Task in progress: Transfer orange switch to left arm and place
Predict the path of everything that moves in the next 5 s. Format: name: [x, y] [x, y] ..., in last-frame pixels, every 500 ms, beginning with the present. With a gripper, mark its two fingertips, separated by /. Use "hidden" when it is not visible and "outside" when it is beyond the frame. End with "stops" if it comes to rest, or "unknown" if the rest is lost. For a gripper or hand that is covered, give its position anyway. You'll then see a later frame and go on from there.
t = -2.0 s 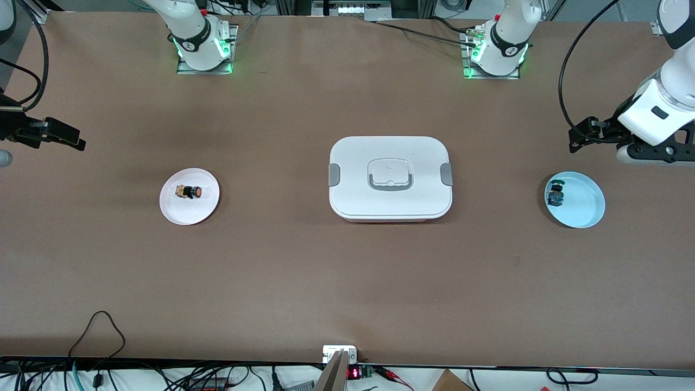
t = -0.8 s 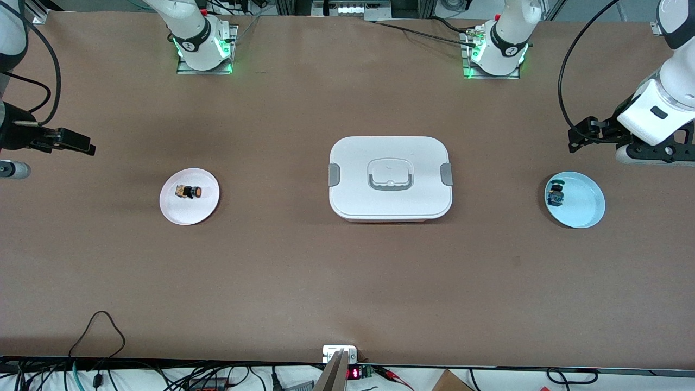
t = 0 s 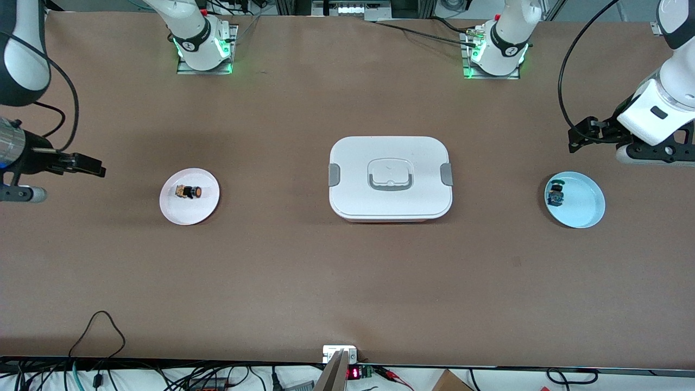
orange and black switch: [189, 192] [189, 192] [189, 192] [189, 192] [189, 192] [189, 192] [189, 192] [189, 192] [184, 192] [174, 191] [169, 190]
robot's right gripper: [62, 170]/[100, 172] [97, 188]/[132, 190] [136, 190]/[167, 189] [155, 190]/[184, 189] [164, 194]/[192, 193] [174, 193]/[201, 193] [177, 191]/[204, 190] [177, 191]/[204, 190] [180, 190]/[200, 189] [170, 189]/[191, 188] [151, 192]/[175, 188]

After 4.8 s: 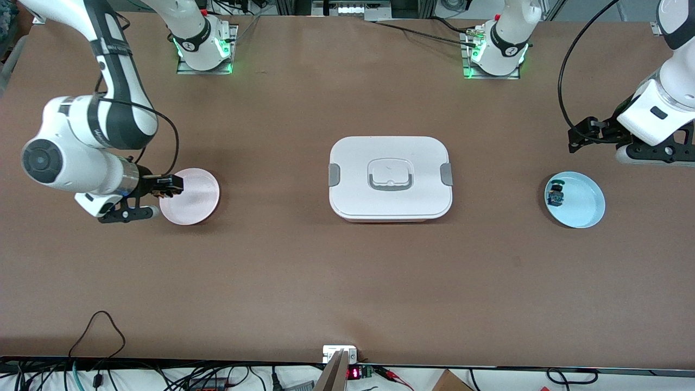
orange and black switch: [167, 190] [173, 189] [190, 185] [218, 181] [255, 176] [291, 171] [326, 165] [342, 160] [348, 156] [354, 151] [355, 151]
robot's left gripper: [572, 149]/[615, 151] [571, 148]/[614, 149] [569, 146]/[611, 147] [569, 137]/[604, 137] [551, 124]/[570, 124] [508, 108]/[511, 115] [446, 124]/[442, 132] [392, 150]/[394, 154] [355, 155]/[363, 158] [347, 156]/[353, 158] [347, 157]/[352, 158]
robot's right gripper: [154, 190]/[177, 187] [167, 188]/[190, 182] [187, 190]/[206, 174] [216, 193]/[227, 164] [256, 187]/[259, 152] [301, 192]/[300, 158] [336, 181]/[334, 147] [352, 175]/[350, 141] [358, 171]/[355, 137] [364, 167]/[361, 133] [363, 167]/[360, 133]

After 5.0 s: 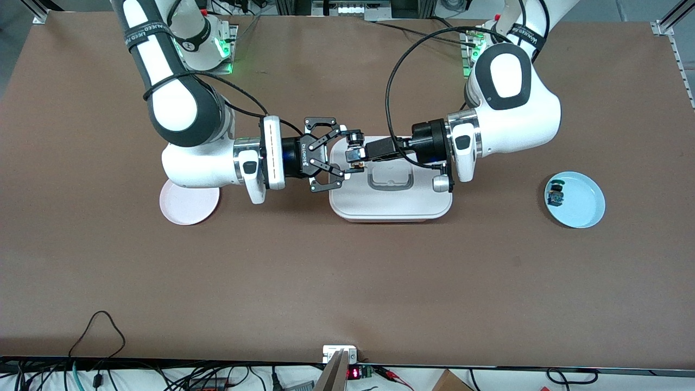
orange and black switch: [355, 151] [357, 148] [395, 154] [442, 163] [525, 184] hidden hidden hidden hidden [580, 202] [580, 202]
robot's left gripper: [347, 157]/[352, 158] [348, 153]/[353, 156] [384, 155]/[393, 161] [430, 159]/[440, 169] [521, 179]/[529, 192] [572, 189]/[575, 203] [588, 199]/[588, 211] [581, 198]/[580, 210] [578, 197]/[577, 209] [584, 188]/[581, 216] [597, 188]/[603, 220]
robot's right gripper: [363, 167]/[360, 133] [360, 173]/[356, 129] [345, 183]/[343, 139] [299, 197]/[300, 153] [255, 206]/[257, 165] [246, 195]/[251, 162] [224, 179]/[240, 160] [179, 172]/[206, 161] [119, 171]/[157, 161] [64, 165]/[105, 167] [46, 156]/[87, 159]

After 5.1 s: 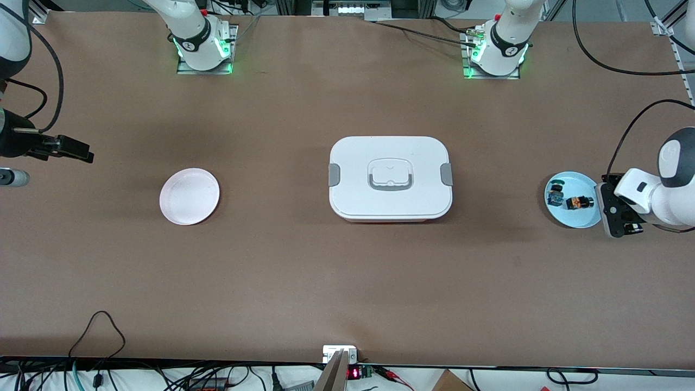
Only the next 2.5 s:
robot's left gripper: [597, 188]/[605, 220] [574, 178]/[596, 207] [565, 181]/[600, 205] [567, 193]/[607, 198] [575, 162]/[618, 163] [574, 147]/[617, 148]

